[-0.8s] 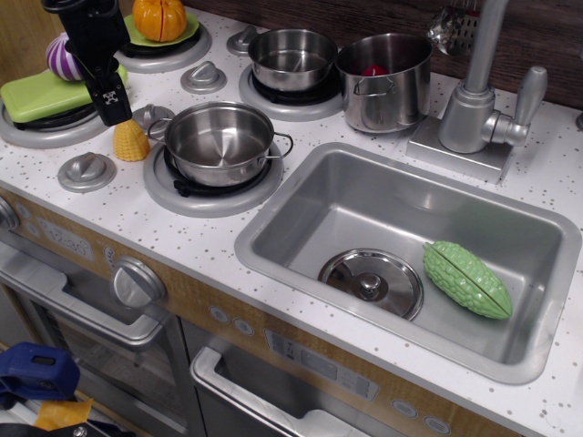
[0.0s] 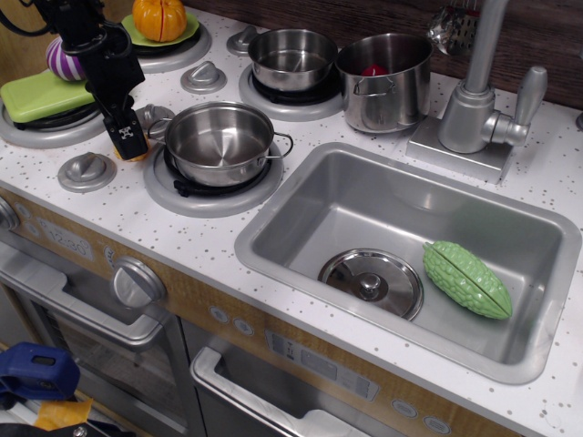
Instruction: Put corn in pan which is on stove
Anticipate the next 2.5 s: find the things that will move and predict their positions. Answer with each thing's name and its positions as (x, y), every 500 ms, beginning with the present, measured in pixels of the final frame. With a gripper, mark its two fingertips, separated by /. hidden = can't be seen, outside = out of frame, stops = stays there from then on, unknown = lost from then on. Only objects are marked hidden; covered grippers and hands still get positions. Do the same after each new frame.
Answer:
yellow toy corn: (130, 140) (125, 138) (124, 116) (140, 78) (179, 98) (204, 126)
black gripper: (135, 156)/(127, 138) (130, 148)/(123, 133) (132, 122)/(125, 110) (152, 84)/(144, 72) (193, 100)/(182, 85) (220, 114)/(204, 96)

